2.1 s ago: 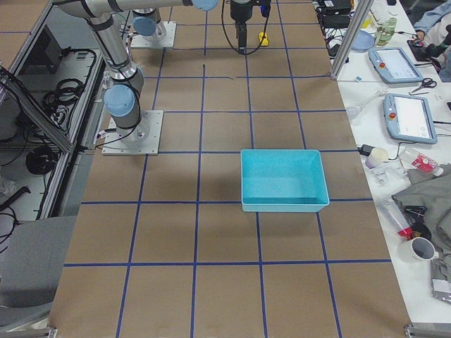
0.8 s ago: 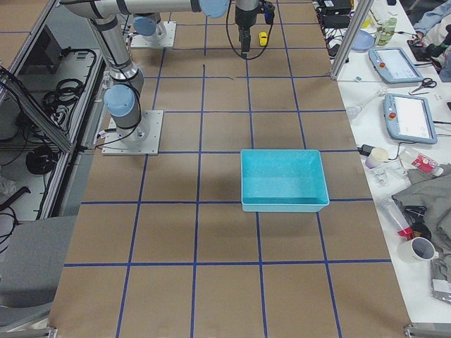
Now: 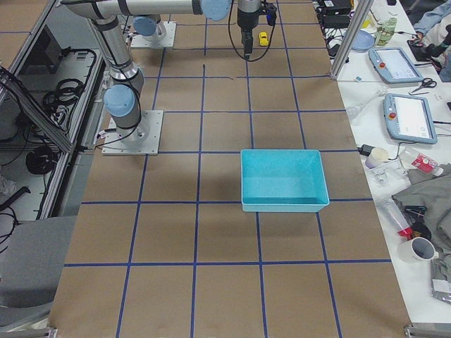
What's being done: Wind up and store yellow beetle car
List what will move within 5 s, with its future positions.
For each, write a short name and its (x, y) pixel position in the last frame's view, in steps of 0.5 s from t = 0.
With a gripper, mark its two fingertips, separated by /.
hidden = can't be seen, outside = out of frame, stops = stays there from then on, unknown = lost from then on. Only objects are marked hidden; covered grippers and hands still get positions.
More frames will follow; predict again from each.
robot's left gripper: outside outside outside outside (251, 4)/(264, 8) (251, 18)/(266, 20) (256, 27)/(271, 26) (257, 33)/(271, 33) (255, 37)/(269, 37) (257, 37)/(268, 37) (262, 37)/(269, 37)

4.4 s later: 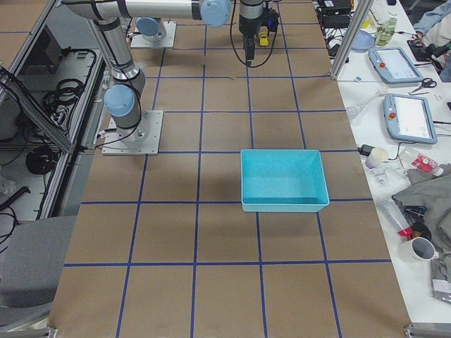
yellow beetle toy car: (264, 39) (265, 41) (266, 43) (265, 45) (264, 49) (263, 50) (264, 48) (264, 45) (264, 42) stops
robot's left gripper: (256, 37)/(268, 37) (261, 37)/(268, 37) (264, 41)/(271, 40) (259, 46)/(266, 47) (257, 49)/(265, 49) (260, 49)/(267, 49) (260, 50)/(267, 51) (261, 45)/(268, 45) (260, 40)/(267, 40) (260, 36)/(266, 36) (259, 31)/(265, 31)

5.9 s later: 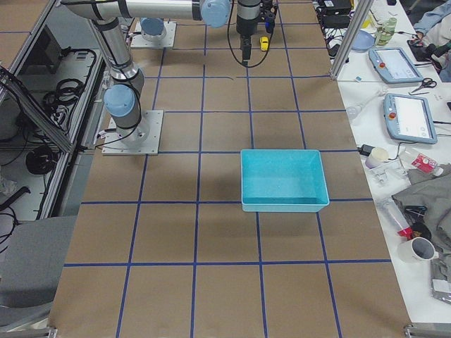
yellow beetle toy car: (264, 44) (276, 105) (283, 145) (284, 144) (285, 143) (285, 143) (285, 143) (285, 143) (285, 143) (283, 139) (282, 135)
robot's left gripper: (258, 24)/(269, 24) (262, 9)/(274, 11) outside outside outside outside outside outside stops
robot's right gripper: (243, 51)/(245, 65) (245, 51)/(246, 65) (245, 51)/(246, 65) (246, 54)/(248, 69) (251, 75)/(262, 90) (270, 106)/(289, 114) (276, 123)/(296, 126) (276, 132)/(295, 134) (275, 139)/(294, 141) (277, 141)/(290, 143) (280, 136)/(289, 138)

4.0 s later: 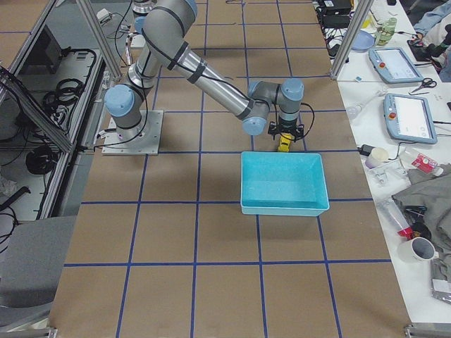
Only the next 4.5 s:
yellow beetle toy car: (285, 143) (283, 139) (282, 135) (281, 131) (280, 153) (279, 175) (279, 181) (279, 186) stops
robot's right gripper: (275, 139)/(294, 141) (277, 141)/(290, 143) (280, 136)/(289, 138) (279, 126)/(286, 131) (280, 147)/(284, 155) (279, 170)/(281, 178) (279, 178)/(280, 186) (280, 179)/(281, 190) (279, 143)/(281, 161) (263, 73)/(264, 90)

